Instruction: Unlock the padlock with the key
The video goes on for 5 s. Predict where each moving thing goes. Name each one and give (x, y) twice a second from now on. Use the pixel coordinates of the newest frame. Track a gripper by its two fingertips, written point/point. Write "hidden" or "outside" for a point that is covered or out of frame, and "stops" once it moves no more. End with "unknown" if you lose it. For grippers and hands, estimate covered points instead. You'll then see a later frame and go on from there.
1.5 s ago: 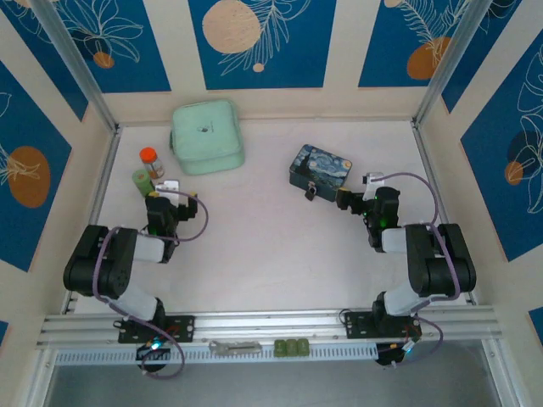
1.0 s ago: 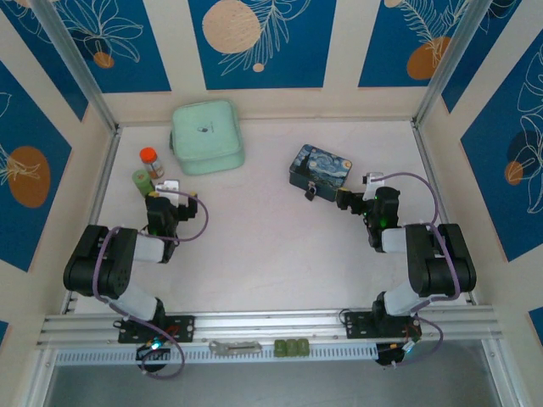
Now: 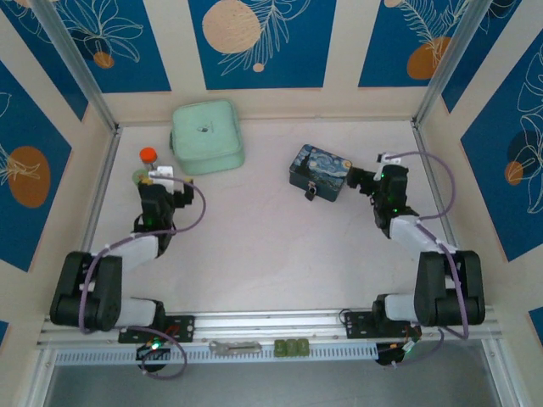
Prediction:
small silver keys: hidden hidden hidden hidden hidden (416, 246) (407, 239) (341, 187) (278, 192) (270, 195) (273, 194)
robot's left gripper: (153, 181)/(185, 180) (215, 168)/(242, 169) (235, 175)/(260, 177) (234, 173)/(259, 175) (230, 177)/(255, 179) (228, 180)/(254, 182) (226, 177)/(252, 179) (231, 175)/(255, 173) (250, 184)/(262, 171) (262, 186)/(268, 176) (265, 187)/(271, 179)
robot's right gripper: (357, 171)/(386, 177) (404, 222)/(418, 245) (408, 248)/(413, 264) (396, 239)/(396, 239) (406, 229)/(414, 241) (416, 238)/(424, 255) (419, 243)/(419, 243) (350, 190)/(351, 190) (285, 191)/(285, 191) (276, 194)/(276, 194) (281, 192)/(282, 192)

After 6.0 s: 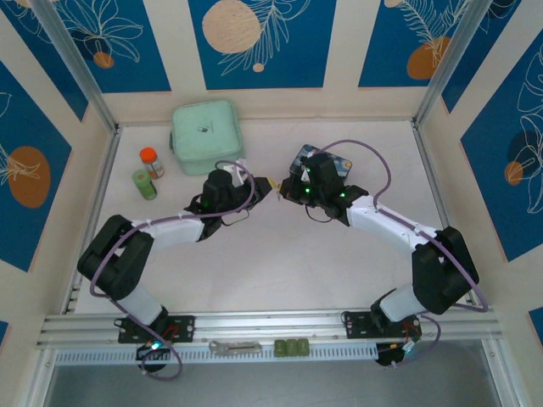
small silver keys: (278, 192) (277, 191) (276, 194) (276, 191) (273, 189) (269, 186) hidden hidden (292, 178) (317, 182) (322, 180)
robot's left gripper: (274, 185)/(274, 184) (272, 175)/(272, 175) (273, 188)/(274, 188) (273, 182)/(273, 182) (272, 177)/(273, 178) (247, 172)/(260, 161) (263, 182)/(268, 168) (261, 181)/(267, 167) (259, 174)/(268, 164) (287, 185)/(297, 181) (301, 191)/(311, 191)
robot's right gripper: (283, 188)/(284, 189) (304, 172)/(316, 175) (277, 181)/(280, 180) (274, 187)/(277, 186) (276, 187)/(276, 187) (274, 189)/(274, 189) (267, 179)/(267, 179) (274, 181)/(274, 181) (293, 180)/(293, 180) (320, 185)/(320, 185) (325, 186)/(325, 186)

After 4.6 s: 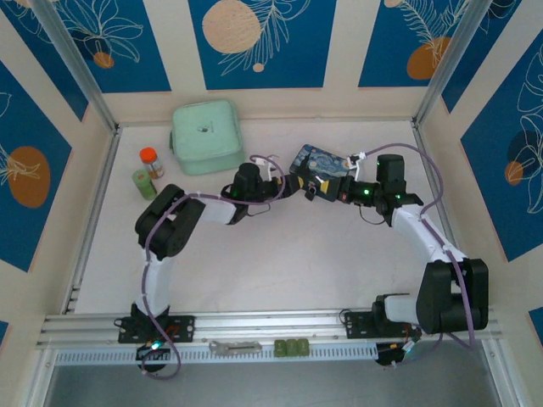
small silver keys: (322, 182) (322, 180) (322, 179) (323, 179) (326, 182) (329, 184) (322, 192) (315, 199) (310, 205) stops
blue Starry Night tin box: (321, 172) (321, 172) (322, 172) (322, 173) (316, 174) (310, 176) (309, 174) stops
robot's left gripper: (291, 184)/(301, 182) (303, 190)/(313, 190) (311, 195)/(320, 196) (312, 194)/(325, 197) (317, 194)/(321, 195) (308, 200)/(310, 200) (304, 191)/(305, 189) stops
robot's right gripper: (323, 187)/(323, 187) (325, 186)/(325, 186) (326, 186)/(326, 186) (326, 185)/(326, 185) (327, 186)/(328, 186) (332, 190)/(332, 190) (323, 213)/(323, 213) (312, 213)/(312, 214) (311, 208)/(311, 208) stops

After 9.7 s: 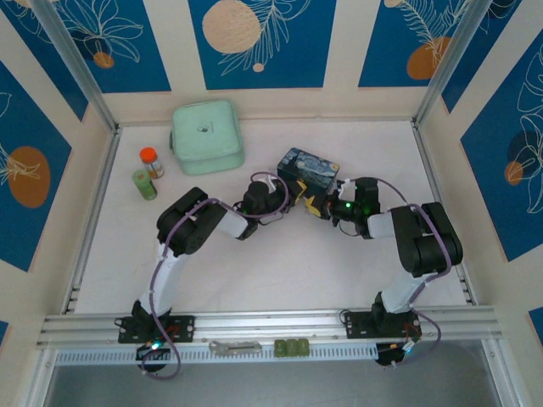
blue Starry Night tin box: (308, 173) (307, 173) (305, 173) (305, 173) (307, 176) (306, 176) (302, 175) (296, 173) (291, 170) (294, 172) (296, 174)
robot's left gripper: (305, 190)/(306, 188) (306, 191)/(306, 189) (304, 193)/(305, 191) (307, 190)/(307, 188) (306, 194)/(307, 192) (308, 195)/(309, 194) (302, 198)/(303, 196) (300, 193)/(301, 191) (294, 187)/(295, 185) (297, 191)/(298, 189) (298, 191)/(299, 189)
robot's right gripper: (307, 203)/(307, 203) (306, 202)/(307, 202) (306, 202)/(306, 203) (311, 199)/(311, 199) (313, 207)/(313, 207) (315, 208)/(315, 208) (307, 208)/(308, 208) (306, 201)/(306, 202) (296, 195)/(296, 195) (304, 194)/(307, 199) (304, 194)/(309, 201)

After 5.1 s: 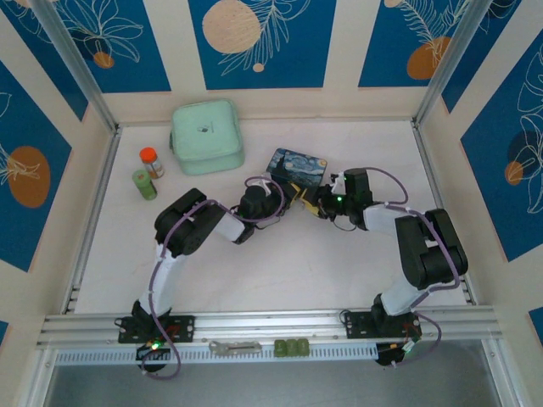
small silver keys: (302, 203) (301, 201) (300, 200) (300, 201) (299, 202) (297, 201) (295, 198) (296, 197) (297, 206) (293, 214) (289, 217)
small dark padlock: (294, 192) (294, 192) (293, 193) (294, 194) (293, 195) (291, 194) (289, 191) (290, 189) (290, 198) (285, 205) (280, 208)
robot's left gripper: (298, 191)/(299, 189) (297, 192)/(298, 190) (297, 194)/(298, 192) (297, 195)/(298, 193) (297, 195)/(298, 192) (297, 194)/(298, 192) (293, 188)/(294, 186) (296, 187)/(296, 186) (293, 200)/(294, 198) (288, 207)/(290, 205) (278, 211)/(284, 200)
robot's right gripper: (303, 197)/(307, 204) (302, 197)/(304, 202) (300, 196)/(301, 200) (300, 198)/(301, 201) (300, 201)/(300, 201) (301, 201)/(301, 201) (295, 195)/(295, 195) (300, 188)/(297, 199) (313, 189)/(318, 205) (316, 198)/(327, 212) (318, 192)/(329, 205)

